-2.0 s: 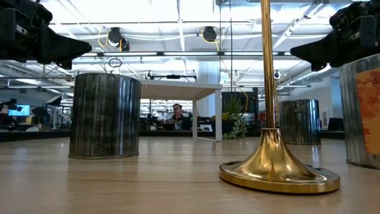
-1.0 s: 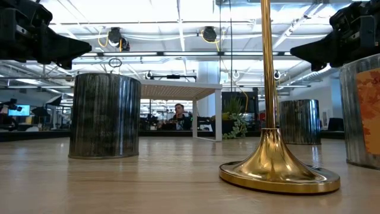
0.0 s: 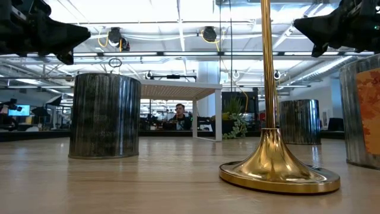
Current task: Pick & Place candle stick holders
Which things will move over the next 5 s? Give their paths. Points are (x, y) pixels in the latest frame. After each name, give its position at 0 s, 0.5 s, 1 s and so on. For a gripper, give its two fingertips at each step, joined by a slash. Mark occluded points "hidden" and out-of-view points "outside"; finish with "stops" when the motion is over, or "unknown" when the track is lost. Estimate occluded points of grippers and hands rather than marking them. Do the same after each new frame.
ribbed metal candle holder: (105, 116) (105, 116) (105, 116) (105, 116) (105, 116) (102, 116) (99, 116) (99, 108) (116, 67) (132, 26) (121, 37)
robot's left gripper: (91, 34)/(88, 30) (106, 17)/(98, 8) outside (123, 21)/(109, 10) (113, 52)/(93, 44) (95, 74)/(69, 69) (97, 91)/(72, 89) (86, 88)/(85, 88) (108, 43)/(108, 43) outside (123, 26)/(122, 26)
robot's right gripper: (292, 32)/(292, 33) (291, 25)/(286, 32) (288, 25)/(284, 32) (288, 25)/(284, 32) (288, 25)/(284, 32) (287, 28)/(283, 34) stops

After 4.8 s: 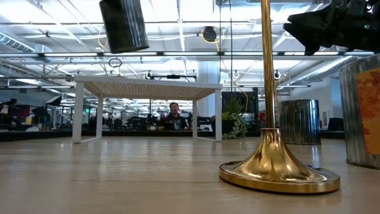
ribbed metal candle holder: (123, 24) (119, 50) (118, 62) (118, 68) (116, 70) (115, 68) (114, 67) (114, 67) (116, 68) stops
robot's left gripper: (121, 8)/(121, 8) (124, 45)/(124, 45) (127, 60)/(127, 60) (125, 65)/(125, 65) (124, 66)/(126, 66) (125, 63)/(125, 63) (124, 59)/(124, 58) (125, 60)/(126, 59) (129, 46)/(130, 45) (125, 13)/(125, 10) (126, 9)/(125, 6)
robot's right gripper: (287, 29)/(283, 35) (287, 29)/(283, 35) (286, 32)/(282, 38) (285, 36)/(281, 42) (284, 37)/(280, 43) (284, 37)/(280, 42) (285, 35)/(281, 40) (285, 34)/(281, 40) (284, 29)/(280, 35) (270, 25)/(264, 31) (300, 75)/(294, 79)

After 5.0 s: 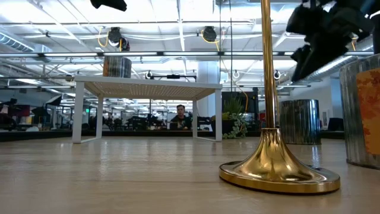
ribbed metal candle holder: (300, 122) (300, 122) (300, 122) (295, 107) (262, 68) (220, 34) (193, 57) (194, 75) stops
robot's right gripper: (300, 75)/(294, 79) (306, 92)/(300, 94) (308, 102)/(304, 103) (294, 92)/(294, 92) (275, 32)/(275, 32) (219, 13)/(219, 13) (196, 51)/(196, 51) (194, 66)/(194, 66) (191, 65)/(191, 65) (190, 63)/(190, 64) (185, 60)/(185, 60)

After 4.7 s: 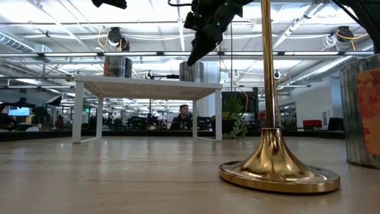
metal candle holder with orange label: (367, 111) (367, 111) (367, 111) (367, 111) (367, 111) (366, 111) (365, 112) (371, 112) (371, 112) (370, 110) (351, 93)
robot's left gripper: (126, 7)/(125, 5) (126, 7)/(125, 5) (125, 5)/(124, 2) outside outside stops
robot's right gripper: (190, 63)/(189, 63) (185, 60)/(184, 60) (190, 17)/(188, 19) outside (363, 49)/(352, 57) (359, 65)/(350, 73) (362, 74)/(355, 79) (359, 76)/(357, 77) (364, 75)/(354, 80) (371, 90)/(357, 97) (329, 94)/(329, 94)

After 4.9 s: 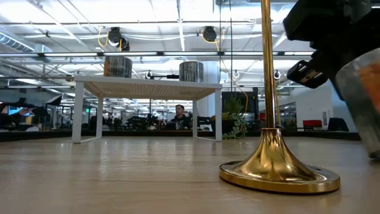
metal candle holder with orange label: (369, 102) (277, 61) (215, 45) (201, 68) (203, 63) (200, 55) (203, 56) (211, 66) (215, 90) (210, 106) (200, 115)
robot's left gripper: outside outside outside (180, 8)/(174, 7) (199, 28)/(191, 31) (200, 28)/(191, 29) (195, 29)/(190, 31) (191, 34)/(189, 35) (185, 37)/(183, 37) (174, 35)/(171, 35) (156, 28)/(153, 27)
robot's right gripper: (342, 96)/(342, 96) (254, 62)/(253, 62) (213, 41)/(213, 41) (208, 61)/(208, 61) (208, 58)/(208, 58) (203, 49)/(203, 49) (202, 46)/(202, 47) (207, 55)/(207, 55) (213, 82)/(213, 82) (210, 93)/(210, 93) (201, 100)/(201, 100)

